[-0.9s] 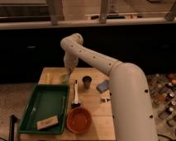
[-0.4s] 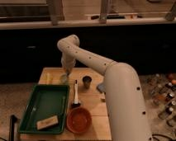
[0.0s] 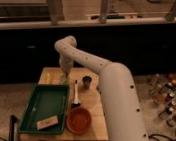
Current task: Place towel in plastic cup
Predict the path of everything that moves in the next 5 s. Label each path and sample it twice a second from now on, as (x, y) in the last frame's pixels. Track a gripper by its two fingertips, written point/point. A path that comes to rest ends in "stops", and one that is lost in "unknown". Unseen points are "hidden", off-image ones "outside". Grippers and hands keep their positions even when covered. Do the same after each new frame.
robot's right gripper: (67, 75)/(66, 75) (65, 75)/(64, 75) (67, 76)/(61, 75) (72, 77)/(56, 74) (73, 77)/(56, 74) (73, 77)/(57, 74) stops

